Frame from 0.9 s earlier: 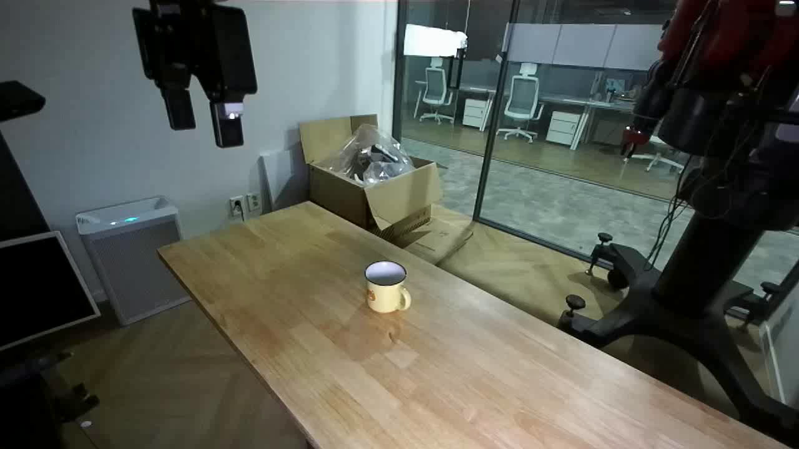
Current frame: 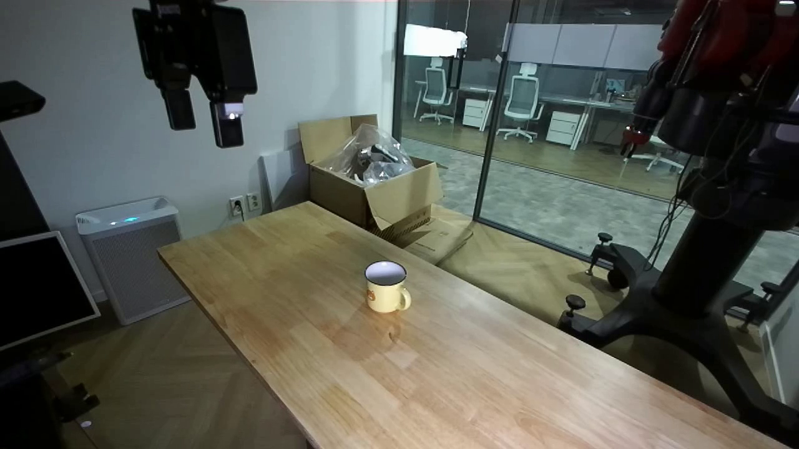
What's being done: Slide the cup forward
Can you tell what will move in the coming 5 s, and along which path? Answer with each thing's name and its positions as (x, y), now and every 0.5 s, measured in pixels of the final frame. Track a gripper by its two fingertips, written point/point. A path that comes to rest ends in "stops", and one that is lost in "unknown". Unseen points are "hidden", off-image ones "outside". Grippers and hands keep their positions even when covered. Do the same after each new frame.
gripper: (230, 143)/(187, 128) (239, 142)/(195, 127) (389, 177)/(342, 164) (408, 236)/(366, 223) (403, 242)/(363, 230) (391, 249)/(350, 240) (395, 262)/(354, 255) (399, 273)/(359, 266) (412, 272)/(374, 268) (430, 270)/(391, 267) (426, 279)/(388, 276)

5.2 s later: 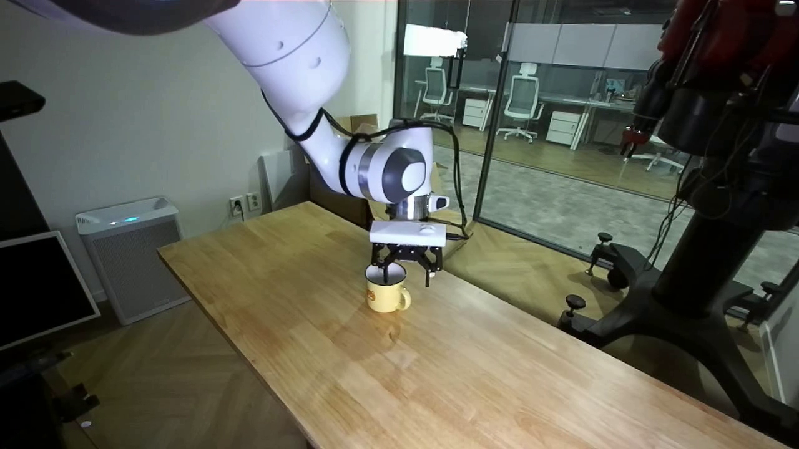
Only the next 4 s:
yellow enamel mug: (387, 287) (386, 288) (378, 288) (378, 288) (352, 305) (320, 327) (292, 346) stops
gripper: (426, 284)/(388, 281) (416, 290)/(397, 289) (397, 287)/(393, 287) (397, 287)/(393, 287) (387, 294)/(383, 294) (345, 322)/(340, 321) (313, 352)/(308, 350) (324, 360)/(300, 348) (344, 333)/(306, 317)

